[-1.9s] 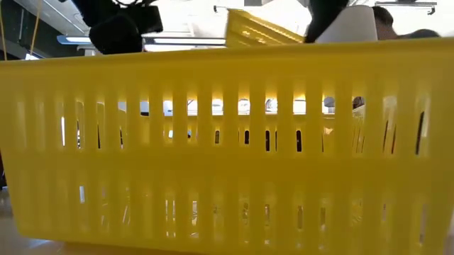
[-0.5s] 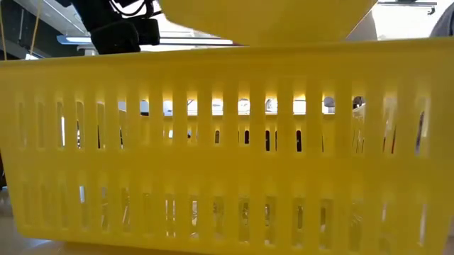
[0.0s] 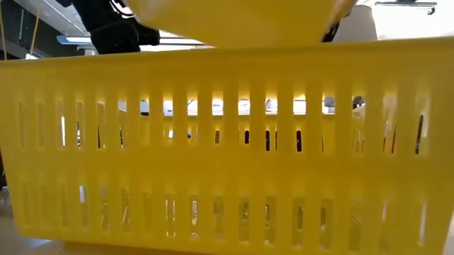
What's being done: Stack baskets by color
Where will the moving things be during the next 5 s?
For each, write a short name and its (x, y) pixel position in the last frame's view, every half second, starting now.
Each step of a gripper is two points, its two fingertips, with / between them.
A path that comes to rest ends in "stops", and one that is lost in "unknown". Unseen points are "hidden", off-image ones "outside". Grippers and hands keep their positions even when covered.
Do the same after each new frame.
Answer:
yellow slotted basket: (231, 147) (231, 147) (270, 155) (277, 156) stops
yellow slotted basket: (240, 6) (243, 23) (275, 111) (277, 139) stops
black slotted basket: (10, 151) (10, 151) (10, 151) (10, 151) (10, 151) (10, 151) (10, 151) (10, 151) (10, 151) (22, 152) (72, 124)
left gripper: (142, 127)/(149, 125) (142, 127)/(149, 125) (137, 124)/(144, 122) (128, 115)/(147, 113) (102, 104)/(121, 99) (63, 91)/(87, 71) (7, 78)/(39, 59) (0, 85)/(25, 64) (0, 118)/(16, 106) (7, 140)/(18, 134) (51, 124)/(60, 119)
right gripper: (321, 43)/(328, 44) (306, 57)/(316, 58) (323, 100)/(334, 101) (323, 96)/(347, 98) (309, 86)/(326, 87) (299, 86)/(312, 86) (301, 84)/(312, 84) (306, 37)/(312, 39) (314, 20)/(320, 23) (319, 10)/(325, 13) (319, 10)/(325, 13)

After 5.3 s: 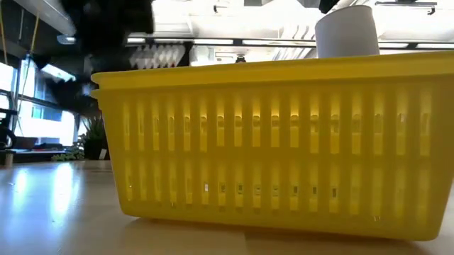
black slotted basket: (119, 81) (173, 46) (223, 22) (261, 40) hidden hidden hidden hidden hidden hidden hidden
left gripper: (101, 96)/(108, 91) (142, 72)/(148, 68) (184, 57)/(190, 53) (231, 76)/(237, 72) (239, 93)/(245, 88) (238, 110)/(245, 106) (236, 110)/(243, 107) (232, 112)/(241, 108) (230, 110)/(241, 106) (227, 109)/(240, 106) (222, 109)/(239, 106)
right gripper: (319, 11)/(325, 13) (316, 13)/(323, 16) (314, 17)/(321, 19) (314, 22)/(321, 23) (319, 33)/(325, 35) (326, 52)/(331, 54) stops

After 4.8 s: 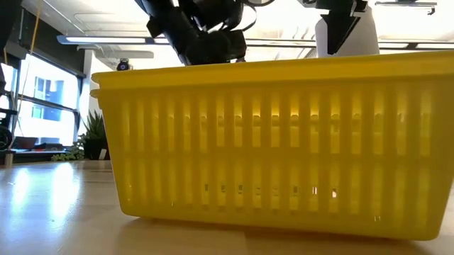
left gripper: (224, 109)/(240, 106) (219, 110)/(237, 106) (198, 84)/(211, 80) (183, 58)/(188, 55) (173, 62)/(177, 59) (148, 81)/(156, 78) (131, 100)/(141, 98) (127, 111)/(137, 109) stops
right gripper: (328, 54)/(333, 55) (328, 54)/(333, 55) (349, 81)/(362, 81) (351, 131)/(369, 131) (351, 146)/(369, 146) (349, 149)/(365, 149) (335, 136)/(349, 136) (315, 117)/(325, 118) (304, 119)/(314, 120) (301, 139)/(311, 139) (301, 143)/(311, 143)

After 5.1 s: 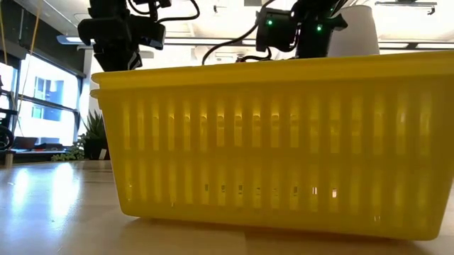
left gripper: (126, 113)/(136, 111) (126, 116)/(140, 114) (132, 124)/(151, 121) (143, 130)/(165, 128) (151, 145)/(172, 143) (158, 154)/(173, 152) (161, 148)/(166, 146) (155, 115)/(161, 113) (155, 33)/(161, 32) outside outside
right gripper: (301, 143)/(311, 143) (299, 119)/(313, 120) (298, 74)/(307, 77) (302, 57)/(309, 60) (303, 58)/(310, 60) (303, 58)/(311, 60) (303, 58)/(310, 60) (301, 58)/(308, 60) (299, 62)/(306, 64) (299, 65)/(307, 67) (300, 67)/(308, 68)

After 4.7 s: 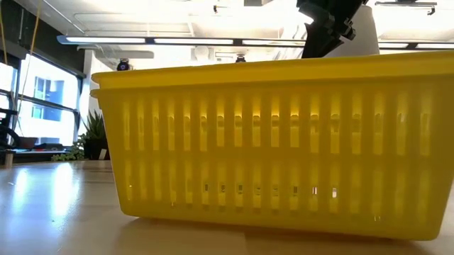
yellow slotted basket: (277, 157) (277, 157) (276, 156) (271, 155) (266, 154) (262, 154) (257, 153) (253, 152) stops
yellow slotted basket: (277, 140) (277, 140) (276, 140) (272, 139) (267, 137) (263, 136) (258, 135) (254, 134) stops
yellow slotted basket: hidden hidden (218, 7) (229, 23) (239, 39) (248, 57) (251, 87) (255, 117) stops
left gripper: outside outside outside outside outside (195, 13)/(204, 10) (184, 30)/(195, 25) (172, 47)/(187, 40) (150, 48)/(166, 45) (144, 65)/(159, 64) (133, 93)/(143, 91)
right gripper: (299, 65)/(307, 67) (301, 68)/(309, 69) (302, 70)/(311, 71) (304, 70)/(313, 71) (307, 70)/(316, 72) (309, 71)/(318, 72) (311, 72)/(320, 74) (312, 74)/(322, 75) (314, 83)/(325, 84) (313, 114)/(327, 115) (309, 141)/(324, 141)

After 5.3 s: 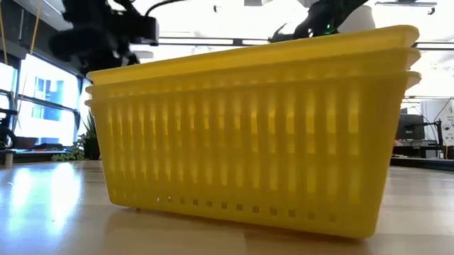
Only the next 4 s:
yellow slotted basket: (253, 152) (253, 152) (253, 152) (253, 152) (253, 152) (253, 152) (253, 152) (279, 154) (297, 154)
yellow slotted basket: (254, 134) (254, 134) (254, 134) (254, 134) (254, 134) (254, 134) (254, 134) (280, 135) (297, 135)
yellow slotted basket: (255, 117) (255, 117) (255, 117) (255, 117) (255, 117) (255, 117) (255, 117) (281, 117) (298, 118)
left gripper: (122, 117)/(131, 113) (120, 127)/(129, 124) (117, 133)/(126, 131) (110, 124)/(119, 121) (108, 109)/(117, 105) (106, 136)/(116, 131) (108, 154)/(118, 150) (123, 160)/(134, 156) (122, 178)/(137, 172)
right gripper: (305, 150)/(321, 150) (303, 154)/(319, 154) (302, 157)/(317, 157) (302, 156)/(318, 156) (305, 148)/(320, 148) (307, 147)/(321, 147) (309, 145)/(323, 145) (309, 145)/(323, 145) (311, 142)/(325, 142)

